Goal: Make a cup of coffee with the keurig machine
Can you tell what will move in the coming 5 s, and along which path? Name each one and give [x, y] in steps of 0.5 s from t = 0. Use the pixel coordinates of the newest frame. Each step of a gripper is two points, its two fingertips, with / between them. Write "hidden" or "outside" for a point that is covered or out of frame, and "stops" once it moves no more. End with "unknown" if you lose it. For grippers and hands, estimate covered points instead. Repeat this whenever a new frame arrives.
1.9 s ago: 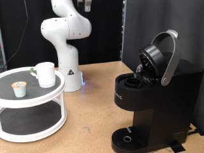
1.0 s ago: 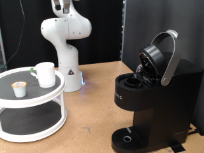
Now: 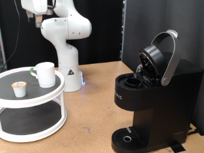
gripper: [43, 26]/[37, 21] [36, 27]/[30, 24] [19, 32]/[18, 29] [11, 41]/[12, 36] [17, 47]/[16, 41] [20, 50]/[18, 44] [28, 67]/[23, 61] [27, 75]/[22, 69] [23, 80]/[19, 73] [21, 83]/[17, 76] [22, 89]/[18, 81]

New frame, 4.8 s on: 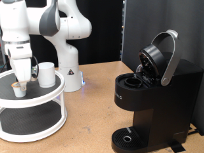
white coffee pod with orange rim: [19, 89] [19, 89] [19, 89] [22, 79] [25, 69] [40, 63] [54, 59] [68, 57] [86, 54] [98, 53] [115, 54]
gripper: [21, 88]/[18, 80] [24, 90]/[20, 82] [23, 88]/[21, 83] [23, 88]/[22, 83] [26, 74]/[24, 70] [28, 64]/[26, 61] [48, 59]/[47, 57] [59, 56]/[59, 54] [78, 50]/[77, 48] [88, 51]/[87, 48] [107, 48]/[106, 46]

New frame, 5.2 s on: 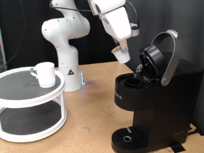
white coffee pod with orange rim: [121, 55] [121, 59] [129, 63] [130, 68] [131, 72] [130, 73] [130, 73] [131, 73] [131, 75] [132, 79] [132, 80]
gripper: [116, 48]/[114, 46] [124, 52]/[121, 49] [127, 58]/[122, 55] [135, 62]/[129, 59] [136, 67]/[130, 64] [135, 70]/[130, 67] [135, 70]/[130, 67] [135, 70]/[130, 67] [135, 70]/[130, 67] [135, 72]/[130, 68] [136, 79]/[131, 74]

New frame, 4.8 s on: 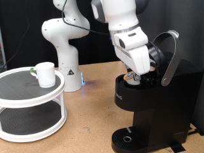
gripper: [136, 79]/[131, 74] [136, 79]/[131, 74] [138, 84]/[131, 77] [142, 87]/[132, 79] [142, 85]/[133, 76] [139, 73]/[131, 67] [137, 70]/[127, 64] [134, 48]/[125, 45] [130, 28]/[121, 26] [128, 34]/[115, 30] [132, 35]/[118, 31]

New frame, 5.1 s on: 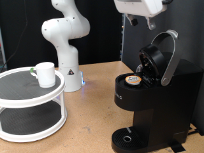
black Keurig lid with silver handle: [159, 58] [159, 58] [159, 58] [159, 58] [159, 58] [159, 58] [158, 58] [156, 58] [152, 60] [148, 63] [144, 69]
gripper: [135, 34]/[122, 30] [153, 29]/[139, 25] [168, 27]/[152, 25] [177, 25]/[160, 22] [178, 24]/[172, 23] [178, 29]/[178, 29] [179, 35]/[178, 35] [176, 31]/[176, 31] [165, 32]/[165, 32] [156, 34]/[156, 34] [140, 41]/[139, 41]

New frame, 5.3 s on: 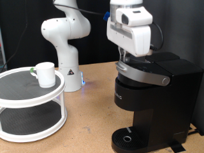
gripper: [133, 46]/[133, 46] [124, 63]/[124, 63] [123, 72]/[123, 72] [126, 73]/[126, 73] [126, 72]/[126, 72] [129, 72]/[129, 72] [127, 69]/[127, 69] [125, 69]/[125, 69] [124, 68]/[124, 68] [123, 67]/[123, 67] [120, 57]/[120, 57]

